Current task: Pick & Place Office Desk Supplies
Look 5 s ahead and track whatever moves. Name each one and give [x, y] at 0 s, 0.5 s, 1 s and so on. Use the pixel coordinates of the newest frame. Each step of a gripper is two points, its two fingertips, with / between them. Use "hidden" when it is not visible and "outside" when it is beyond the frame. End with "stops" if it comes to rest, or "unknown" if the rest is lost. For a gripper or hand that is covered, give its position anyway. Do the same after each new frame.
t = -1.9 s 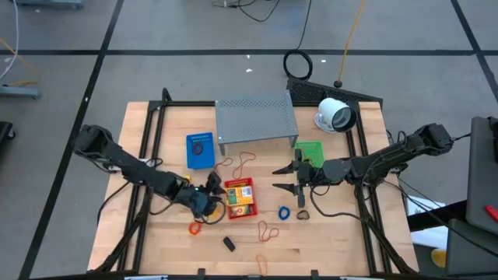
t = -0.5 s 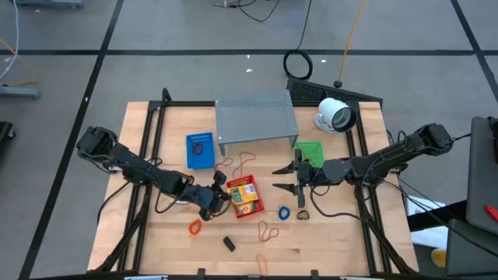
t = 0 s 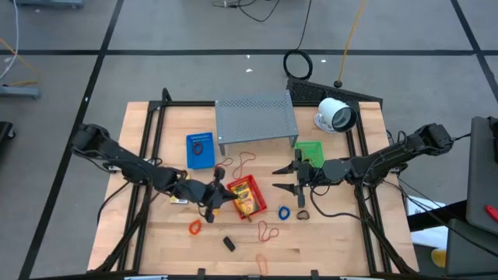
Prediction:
robot's left gripper: [239, 197]/[239, 197] [244, 188]/[244, 188] [238, 191]/[238, 191] [240, 202]/[240, 202] [240, 205]/[240, 205] [240, 202]/[241, 205] [242, 192]/[244, 197] [223, 195]/[224, 202] [193, 182]/[194, 189] [183, 174]/[185, 180] [177, 177]/[179, 183]
robot's right gripper: [272, 184]/[272, 174] [272, 179]/[272, 169] [274, 159]/[278, 150] [278, 149]/[284, 140] [278, 149]/[284, 140] [278, 150]/[283, 141] [278, 151]/[283, 142] [274, 165]/[276, 155] [272, 175]/[273, 165] stops

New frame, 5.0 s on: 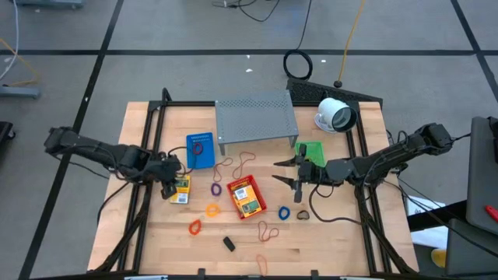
yellow crayon box: [181, 189] [181, 189] [181, 189] [179, 192] [177, 196] [176, 197] [175, 199] [175, 201] [179, 201] [186, 192] [195, 178]
robot's left gripper: [177, 177]/[179, 182] [180, 167]/[183, 171] [183, 172]/[186, 177] [181, 178]/[184, 183] [181, 180]/[184, 185] [176, 180]/[178, 185] [172, 181]/[174, 186] [171, 185]/[173, 190] [172, 188]/[173, 188] [183, 186]/[183, 186] [196, 182]/[196, 182]

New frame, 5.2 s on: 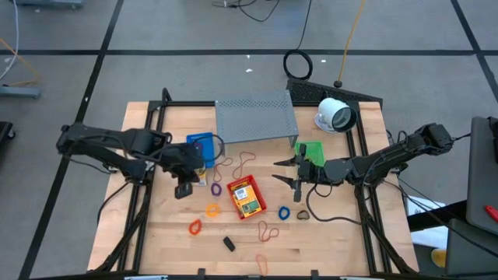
robot's left gripper: [200, 180]/[200, 181] [198, 176]/[198, 177] [192, 188]/[193, 189] [189, 191]/[193, 198] [191, 191]/[196, 200] [186, 183]/[190, 189] [184, 173]/[188, 178] [186, 174]/[189, 178] [188, 175]/[191, 179] [189, 171]/[193, 175] [190, 168]/[194, 171]

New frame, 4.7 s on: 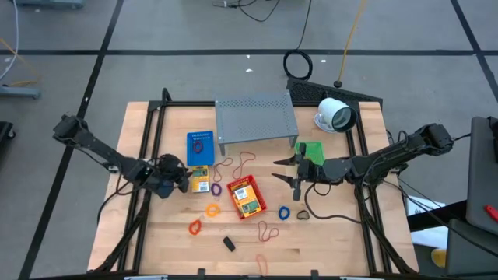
robot's left gripper: [189, 170]/[193, 173] [190, 167]/[194, 170] [190, 165]/[194, 168] [196, 171]/[200, 174] [200, 172]/[200, 172] [207, 172]/[207, 172] [211, 178]/[212, 182] [213, 170]/[214, 178] [217, 173]/[216, 181] [214, 168]/[213, 176] [214, 169]/[212, 177]

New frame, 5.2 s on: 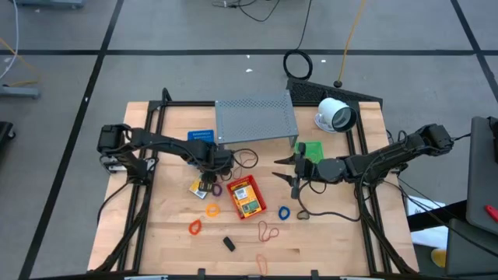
yellow crayon box: [203, 185] [202, 187] [201, 188] [199, 188] hidden hidden [240, 185] [250, 200] [249, 198] stops
robot's left gripper: [213, 170]/[212, 177] [209, 173]/[207, 180] [207, 176]/[207, 176] [207, 176]/[207, 176] [214, 175]/[214, 175] [225, 181]/[225, 181] [240, 187]/[240, 187] [250, 197]/[250, 197] [249, 199]/[249, 199] [248, 197]/[248, 197] [248, 201]/[249, 204]
robot's right gripper: [272, 172]/[274, 163] [272, 172]/[274, 163] [272, 172]/[274, 163] [272, 172]/[274, 162] [272, 172]/[274, 163] [272, 172]/[274, 162] [272, 172]/[274, 162] [275, 164]/[278, 154] [283, 154]/[287, 145] stops

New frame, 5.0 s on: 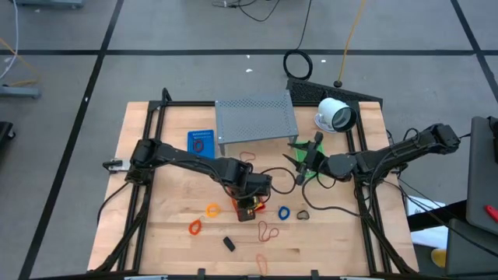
robot's left gripper: [248, 201]/[249, 204] [246, 203]/[246, 212] [223, 199]/[222, 210] [207, 190]/[211, 199] [231, 214]/[231, 224] [225, 216]/[222, 224] [225, 224]/[221, 231] stops
robot's right gripper: [283, 154]/[287, 145] [282, 161]/[285, 152] [288, 184]/[288, 173] [300, 218]/[299, 207] [277, 250]/[275, 238] [288, 241]/[287, 229] [281, 225]/[281, 214] [281, 231]/[280, 222] [272, 236]/[271, 226] [272, 241]/[271, 232] [268, 243]/[266, 234]

